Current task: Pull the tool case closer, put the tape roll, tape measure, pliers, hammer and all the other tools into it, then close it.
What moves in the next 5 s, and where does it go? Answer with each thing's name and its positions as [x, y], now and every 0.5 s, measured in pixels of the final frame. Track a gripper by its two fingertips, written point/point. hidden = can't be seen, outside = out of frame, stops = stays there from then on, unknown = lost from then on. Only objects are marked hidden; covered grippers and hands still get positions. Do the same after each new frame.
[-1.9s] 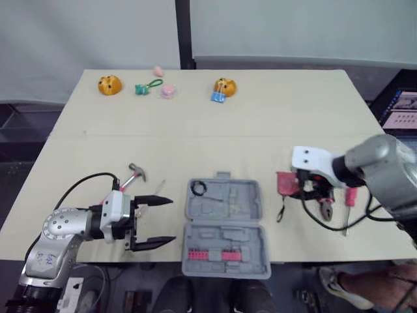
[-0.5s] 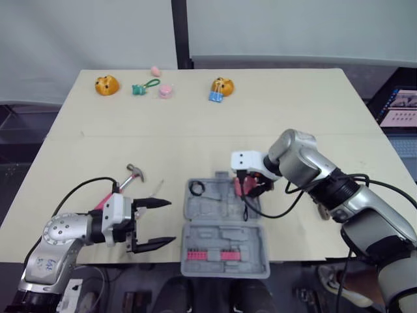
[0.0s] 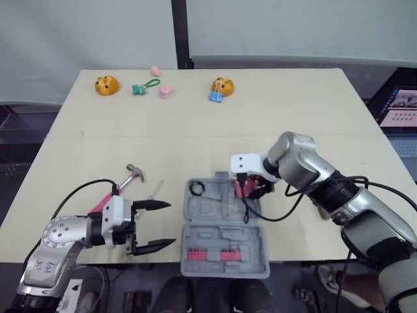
right gripper: [251, 182]/[248, 197] [250, 183]/[248, 198] [250, 181]/[248, 199] [253, 179]/[250, 197] [260, 173]/[256, 189] [253, 169]/[248, 180] [254, 173]/[248, 185] [254, 178]/[248, 190] [253, 180]/[248, 192] stops

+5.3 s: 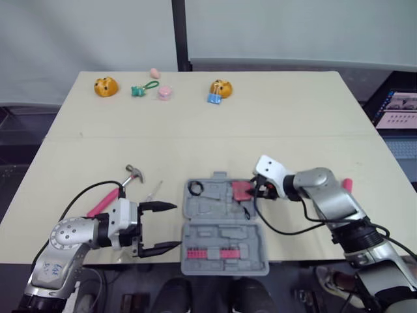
left gripper: [177, 207]/[182, 243] [169, 190]/[175, 223] [168, 183]/[175, 215] [172, 188]/[180, 220] [166, 192]/[174, 223] [150, 198]/[161, 226] [147, 206]/[158, 235] [163, 207]/[169, 241] [179, 202]/[181, 239] stops
right gripper: [250, 180]/[246, 192] [261, 180]/[256, 193] [280, 184]/[275, 196] [293, 190]/[287, 203] [286, 189]/[278, 202] [297, 208]/[289, 221] [303, 231]/[293, 244] [321, 237]/[300, 251] [340, 224]/[314, 230] [341, 206]/[317, 214] [335, 195]/[315, 209]

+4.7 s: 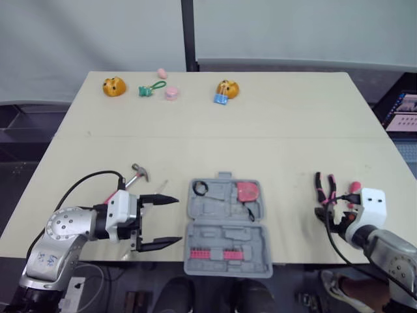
pink and black pliers: [325, 197] [325, 197] [325, 197] [326, 197] [326, 195] [299, 195] [252, 200] [231, 203] [217, 204] [210, 206] [211, 207]
left gripper: [179, 201]/[182, 238] [177, 202]/[182, 240] [176, 202]/[181, 239] [176, 202]/[180, 239] [172, 199]/[178, 235] [160, 195]/[166, 231] [144, 195]/[151, 230] [140, 200]/[147, 235] [138, 205]/[145, 240] [137, 208]/[145, 244] [138, 208]/[146, 244]
right gripper: [339, 197]/[315, 210] [333, 193]/[314, 208] [332, 193]/[317, 208] [331, 192]/[319, 208] [333, 193]/[324, 208] [314, 196]/[308, 209] [278, 201]/[274, 213] [255, 202]/[252, 212] [238, 201]/[235, 210] [230, 202]/[227, 209] [231, 203]/[229, 210]

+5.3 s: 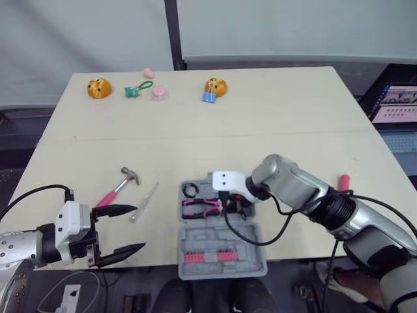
left gripper: [138, 208]/[146, 243] [138, 207]/[147, 243] [140, 205]/[149, 240] [143, 203]/[151, 238] [144, 202]/[152, 236] [144, 202]/[152, 237] [144, 203]/[152, 237] [145, 201]/[153, 235] [143, 203]/[151, 235] [133, 220]/[143, 249] [128, 227]/[137, 250]
right gripper: [230, 204]/[227, 211] [233, 202]/[231, 215] [224, 202]/[223, 211] [215, 202]/[215, 207] [207, 203]/[207, 207] [207, 206]/[207, 209] [205, 208]/[205, 210] [208, 208]/[208, 211] [248, 215]/[248, 218] [296, 244]/[292, 253] [305, 242]/[293, 265]

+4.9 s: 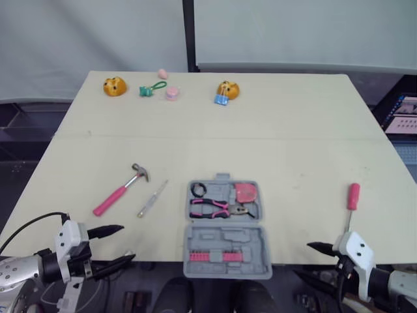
pink tape measure: [246, 192] [246, 192] [246, 192] [246, 192] [247, 192] [247, 189] [246, 186] [246, 183] [246, 180] [245, 176] [243, 174]
pink and black pliers: [217, 209] [217, 209] [217, 209] [217, 209] [218, 208] [219, 206] [220, 203] [219, 199] [218, 195] [217, 191] [217, 188]
grey tool case: [226, 229] [226, 229] [226, 229] [226, 229] [227, 228] [229, 225] [230, 221] [228, 217] [226, 212] [224, 208] [223, 205]
black tape roll: [198, 190] [198, 190] [198, 190] [198, 190] [199, 188] [200, 187] [200, 185] [201, 180] [200, 176] [200, 173] [199, 172]
left gripper: [124, 227]/[136, 254] [141, 227]/[143, 234] [166, 227]/[166, 228] [186, 221]/[186, 223] [192, 219]/[192, 221] [195, 218]/[195, 220] [197, 215]/[197, 217] [195, 209]/[195, 211] [195, 204]/[195, 206] [194, 201]/[194, 202] [194, 199]/[194, 200]
right gripper: [307, 244]/[293, 271] [296, 235]/[294, 241] [284, 227]/[284, 228] [274, 226]/[274, 228] [263, 223]/[263, 225] [259, 218]/[259, 220] [259, 213]/[259, 215] [257, 210]/[257, 212] [256, 207]/[256, 209] [254, 203]/[254, 205] [253, 200]/[253, 201]

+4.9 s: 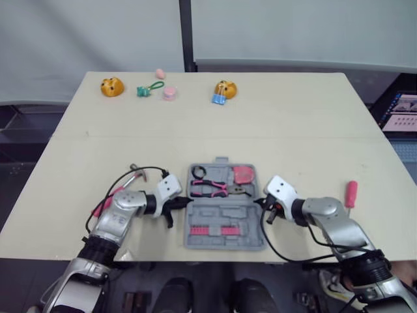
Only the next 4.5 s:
left gripper: [194, 200]/[194, 201] [194, 197]/[194, 198] [191, 196]/[191, 198] [177, 201]/[177, 203] [151, 221]/[151, 223] [125, 240]/[128, 246] [107, 248]/[120, 271] [111, 231]/[128, 252] [137, 191]/[157, 208] [142, 196]/[162, 204]
right gripper: [253, 200]/[253, 202] [252, 197]/[252, 199] [252, 197]/[252, 199] [259, 205]/[259, 207] [273, 233]/[273, 235] [286, 258]/[285, 263] [295, 256]/[288, 278] [302, 221]/[290, 254] [292, 206]/[279, 237] [292, 203]/[277, 233]

